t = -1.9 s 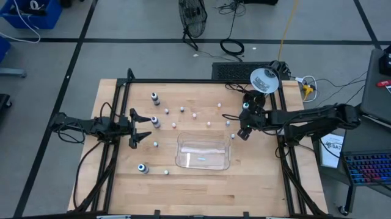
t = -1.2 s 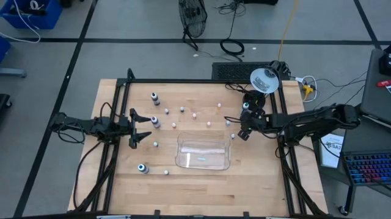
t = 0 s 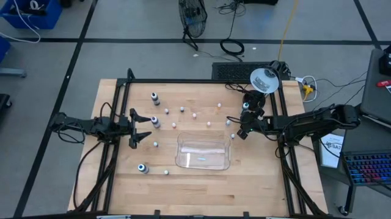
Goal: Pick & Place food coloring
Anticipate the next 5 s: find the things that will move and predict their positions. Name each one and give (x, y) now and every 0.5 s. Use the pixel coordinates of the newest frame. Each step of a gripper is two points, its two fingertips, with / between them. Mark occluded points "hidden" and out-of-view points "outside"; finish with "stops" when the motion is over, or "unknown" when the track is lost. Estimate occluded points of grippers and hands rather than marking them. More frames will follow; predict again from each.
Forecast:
small white-capped bottle: hidden hidden hidden hidden hidden hidden (229, 120) (212, 137) (199, 149) hidden hidden
robot's right gripper: (239, 120)/(242, 115) (238, 120)/(242, 115) (239, 119)/(242, 116) (238, 119)/(241, 115) (239, 118)/(240, 116) (237, 117)/(237, 116) (230, 118)/(230, 116) (215, 133)/(215, 131) (188, 157)/(188, 155) stops

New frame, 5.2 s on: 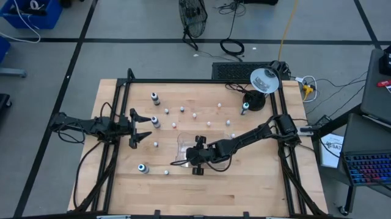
small white-capped bottle: hidden hidden (190, 158) (189, 158) (187, 158) (185, 158) (182, 158) stops
clear plastic container: (203, 151) (203, 150) (203, 150) (202, 150) (200, 151) (198, 151) (195, 151) stops
robot's right gripper: (189, 155)/(189, 154) (188, 158)/(189, 151) (215, 141)/(218, 135) (236, 131)/(240, 125) (233, 135)/(237, 131) (231, 135)/(234, 130) (230, 136)/(234, 131) (230, 136)/(234, 131) (232, 135)/(234, 132) (232, 137)/(233, 136) (219, 137)/(219, 135)

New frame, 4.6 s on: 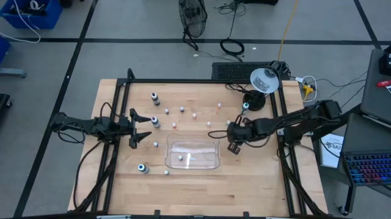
robot's right gripper: (232, 137)/(233, 135) (212, 139)/(213, 137) (190, 151)/(190, 149) (197, 156)/(197, 154) (201, 157)/(201, 155) (202, 158)/(202, 156) (201, 159)/(201, 156) (199, 159)/(200, 153) (208, 151)/(209, 145) (215, 152)/(215, 152) (219, 151)/(219, 151)

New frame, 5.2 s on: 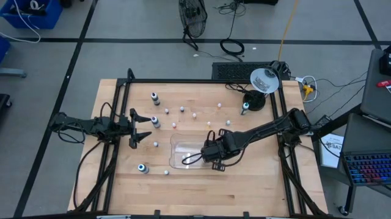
teal food coloring bottle: (245, 108) (245, 108) hidden hidden hidden hidden hidden hidden (231, 101) stops
robot's right gripper: (218, 149)/(218, 149) (226, 123)/(227, 123) (243, 104)/(249, 99) (243, 108)/(249, 102) (241, 109)/(246, 104) (239, 108)/(244, 103) (239, 110)/(245, 105) (239, 108)/(243, 105) (234, 109)/(234, 109) (223, 100)/(229, 95) (224, 99)/(229, 94)

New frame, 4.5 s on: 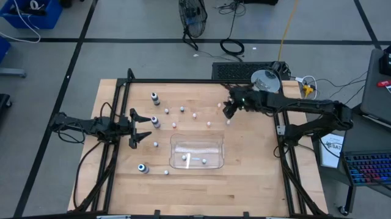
teal food coloring bottle: (230, 100) (231, 101) (231, 102) (231, 103) hidden hidden hidden hidden hidden hidden (216, 119)

